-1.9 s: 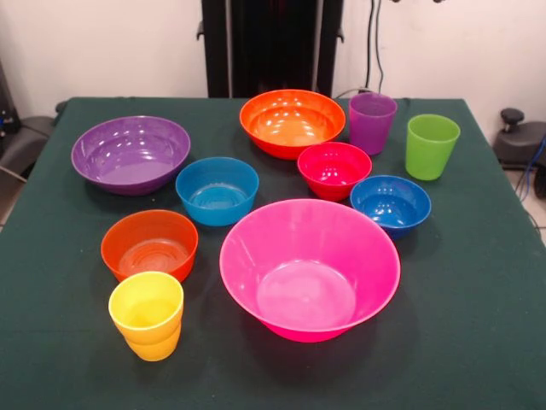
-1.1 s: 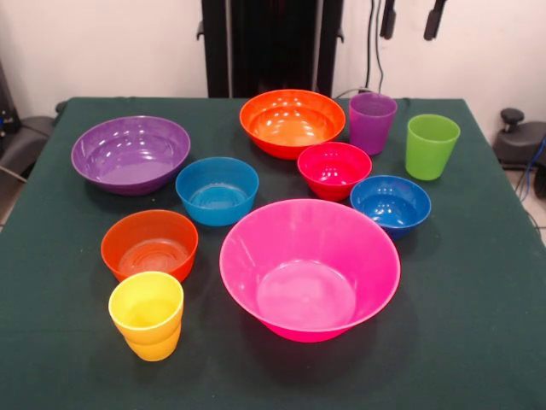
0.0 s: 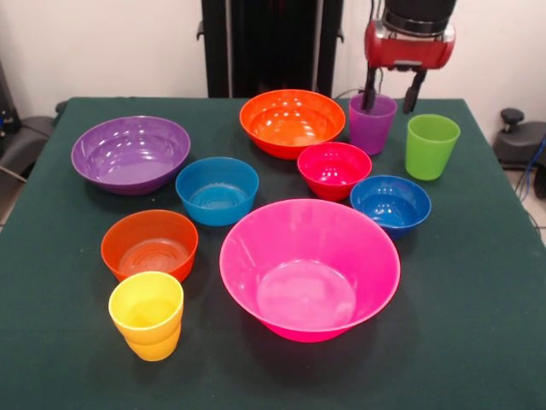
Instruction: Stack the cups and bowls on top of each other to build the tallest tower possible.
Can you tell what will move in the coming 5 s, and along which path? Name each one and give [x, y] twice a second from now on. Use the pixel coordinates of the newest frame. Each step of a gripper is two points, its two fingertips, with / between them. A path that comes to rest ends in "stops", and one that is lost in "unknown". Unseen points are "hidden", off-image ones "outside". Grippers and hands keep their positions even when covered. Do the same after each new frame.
gripper: [405, 111]/[375, 109] [369, 141]/[340, 139] [364, 149]/[336, 147] [366, 150]/[338, 148] [368, 149]/[340, 147] [405, 126]/[377, 123] [450, 117]/[421, 113] [459, 122]/[431, 117] [468, 124]/[439, 119] [484, 118]/[456, 114] [459, 128]/[432, 122]

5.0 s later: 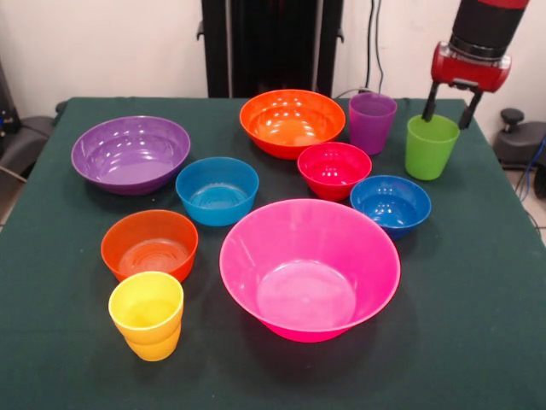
gripper: [459, 128]/[432, 122] [455, 138]/[428, 132] [453, 139]/[427, 133] [452, 142]/[426, 136] [456, 145]/[430, 139] [460, 147]/[435, 140] [461, 147]/[436, 141] [460, 148]/[434, 142] stops

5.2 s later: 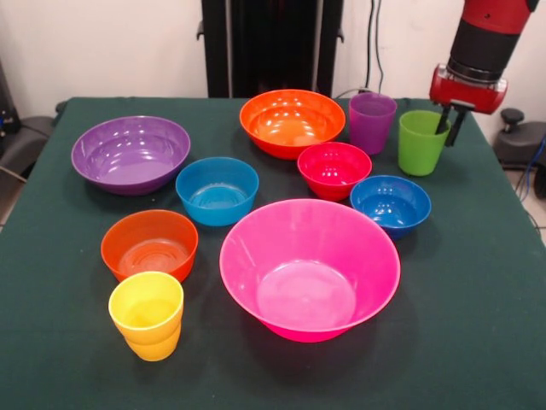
green cup: [422, 142] [422, 137] [425, 127] [424, 113] [410, 127] [396, 139] [370, 156] [349, 184] [350, 199] [351, 206] [333, 216]
gripper: [448, 147]/[439, 144] [441, 145]/[441, 145] [447, 130]/[447, 130] [449, 116]/[449, 116] [432, 132]/[432, 132] [426, 141]/[426, 141] [395, 161]/[395, 161] [373, 191]/[373, 191] [377, 206]/[377, 206] [382, 212]/[382, 212] [360, 223]/[360, 223]

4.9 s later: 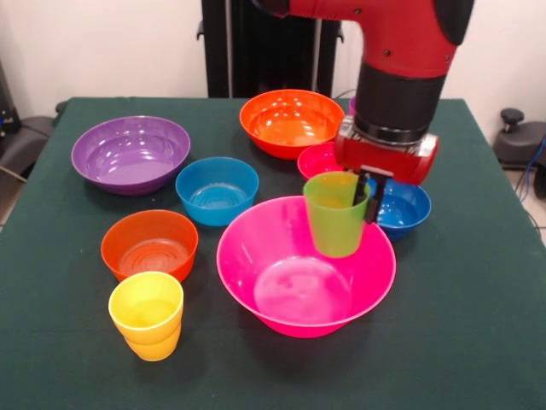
green cup: [337, 213] [317, 231] [321, 236] [326, 239] [316, 254] [297, 264] [307, 265] [321, 264] [321, 262] [312, 255] [308, 253]
gripper: [368, 219]/[368, 219] [344, 235]/[344, 235] [347, 243]/[347, 243] [353, 245]/[353, 245] [348, 259]/[348, 259] [324, 274]/[324, 274] [328, 275]/[328, 275] [350, 274]/[350, 274] [349, 272]/[349, 272] [342, 264]/[342, 264] [335, 262]/[335, 262]

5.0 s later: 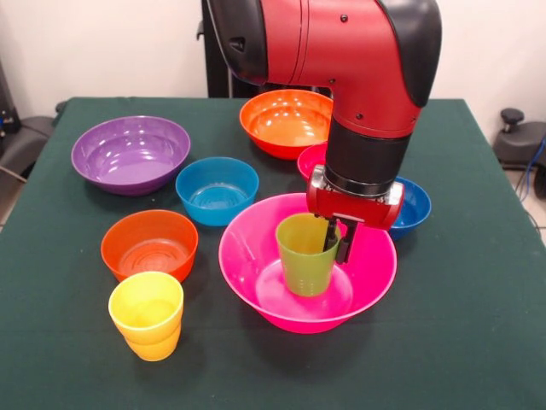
green cup: [308, 253] [308, 253] [307, 254] [307, 254] [306, 254] [307, 255] [308, 255] [308, 255] [309, 255] [310, 253] [316, 244]
gripper: [335, 262]/[335, 262] [335, 261]/[335, 261] [334, 263]/[334, 263] [334, 263]/[334, 263] [334, 264]/[334, 264] [335, 267]/[335, 267] [335, 267]/[335, 267] [343, 270]/[327, 266] [352, 278]/[321, 270] [352, 270]/[321, 263] [353, 226]/[321, 218]

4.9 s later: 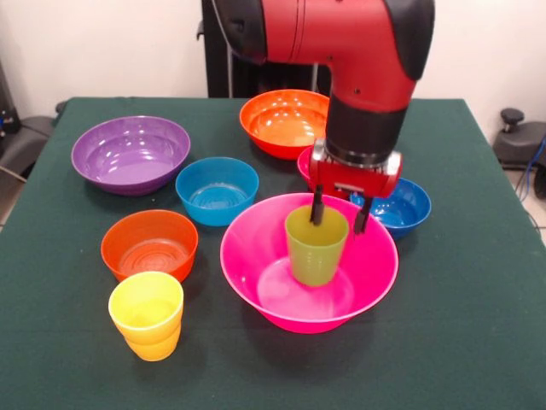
green cup: [316, 244] [316, 243] [316, 243] [316, 243] [316, 243] [316, 243] [316, 243] [317, 241] [323, 234] [326, 231] [323, 234]
large pink bowl: [309, 261] [309, 261] [309, 261] [309, 261] [309, 261] [309, 261] [309, 261] [311, 259] [317, 248] [320, 243] [315, 250]
small dark blue bowl: [391, 207] [391, 207] [391, 207] [391, 207] [391, 207] [391, 207] [391, 207] [391, 207] [395, 202] [407, 198] [409, 198]
gripper: [353, 236]/[322, 229] [351, 195]/[319, 187] [346, 178]/[313, 169] [329, 167]/[296, 157] [326, 178]/[294, 169] [333, 188]/[301, 180] [339, 199]/[307, 191] [342, 206]/[311, 199] [343, 215]/[314, 208] [348, 221]/[319, 215] [343, 204]/[313, 196]

